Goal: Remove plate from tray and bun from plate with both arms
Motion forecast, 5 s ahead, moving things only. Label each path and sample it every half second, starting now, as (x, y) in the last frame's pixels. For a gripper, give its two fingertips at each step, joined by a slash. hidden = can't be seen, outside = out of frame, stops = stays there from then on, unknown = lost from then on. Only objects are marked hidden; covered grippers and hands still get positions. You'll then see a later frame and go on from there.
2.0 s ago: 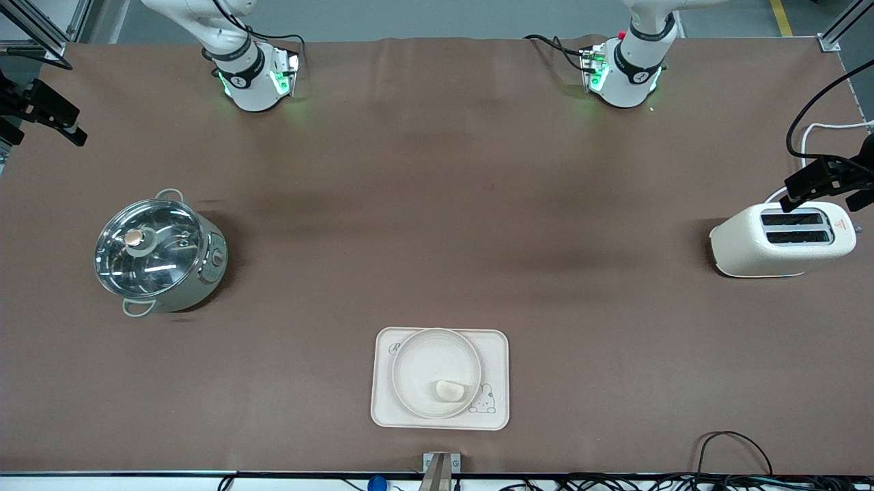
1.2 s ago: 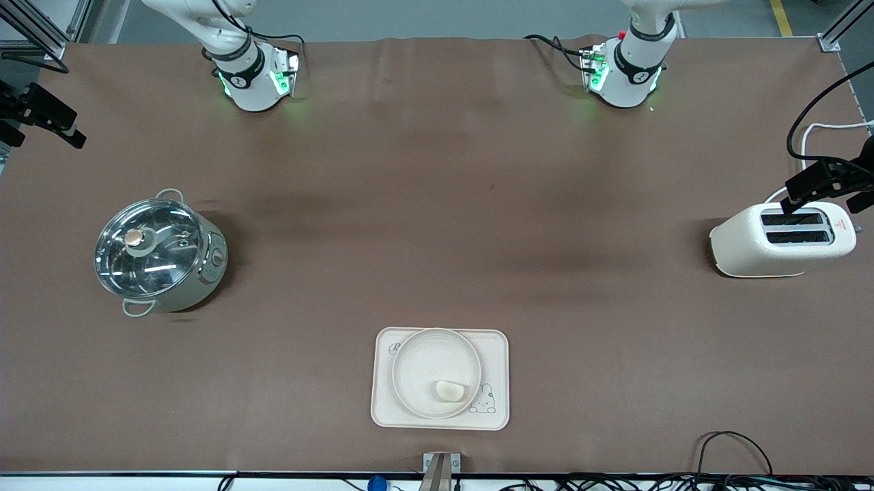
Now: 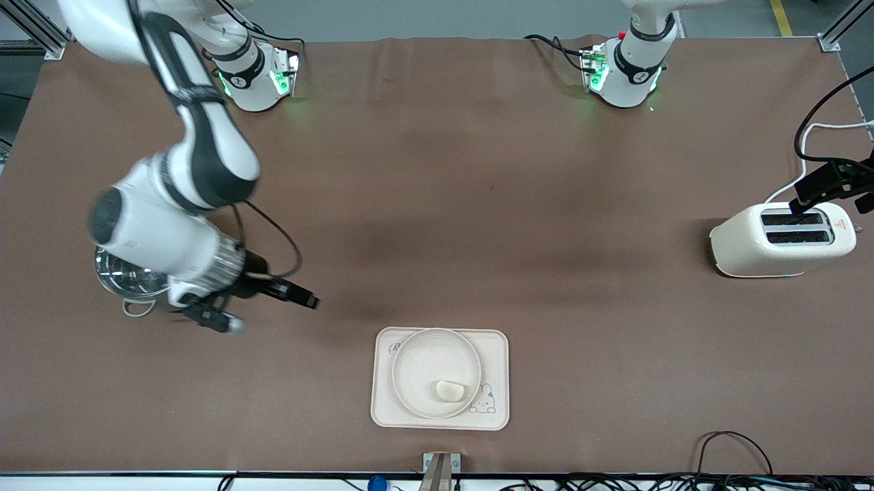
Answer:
round white plate: (436, 372) (436, 372) (436, 375) (437, 377) (437, 379) (444, 372) (455, 334) (464, 285) (428, 279) (448, 263) (448, 263)
small white bun: (449, 391) (449, 392) (442, 399) (434, 406) (426, 411) (416, 382) (430, 350) (442, 301) (407, 294) (427, 277) (427, 277)
robot's left gripper: (797, 206)/(860, 203) (797, 207)/(859, 204) (796, 208)/(858, 205) (796, 208)/(858, 205) (796, 208)/(858, 205) (796, 208)/(858, 205) (796, 208)/(858, 205) (796, 208)/(858, 205) (751, 212)/(806, 210) (627, 247)/(673, 240) (514, 285)/(552, 270)
robot's right gripper: (283, 293)/(314, 304) (362, 341)/(390, 355) (373, 358)/(400, 370) (387, 368)/(403, 372) (396, 371)/(397, 372) (399, 377)/(400, 377) (418, 333)/(419, 333) (425, 290)/(426, 290) (387, 284)/(388, 284) (406, 266)/(409, 265) (390, 269)/(412, 266)

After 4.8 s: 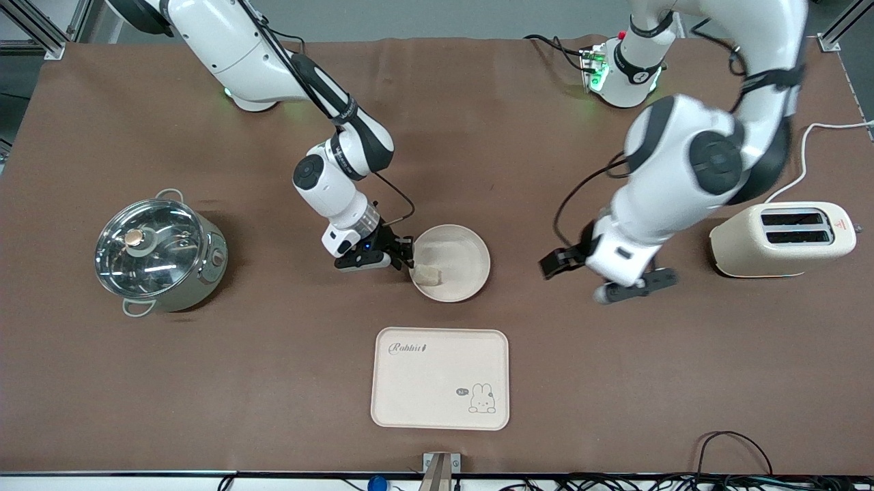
small white bun: (427, 277) (427, 277) (427, 277) (427, 277) (427, 277) (427, 277) (495, 279) (566, 281) (630, 283) (625, 289) (620, 295)
robot's left gripper: (548, 271)/(589, 259) (478, 295)/(513, 278) (434, 290)/(462, 272) (420, 278)/(445, 258) (418, 277)/(441, 258) (421, 273)/(430, 265) (477, 275)/(482, 273) (594, 272)/(598, 271) (628, 268)/(636, 267) (624, 287)/(657, 284) (678, 273)/(726, 272)
robot's right gripper: (401, 268)/(411, 266) (358, 266)/(391, 261) (188, 243)/(231, 238) (65, 179)/(122, 181) (5, 162)/(64, 168) (8, 164)/(67, 167) (10, 168)/(69, 170) (20, 170)/(78, 172) stops

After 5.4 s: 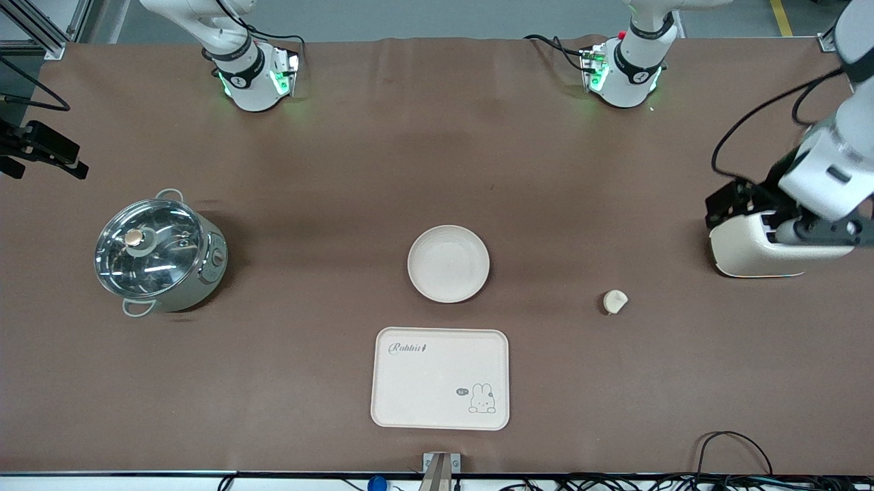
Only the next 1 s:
robot's left gripper: (713, 217)/(771, 218) (715, 185)/(773, 185) (735, 182)/(795, 181)

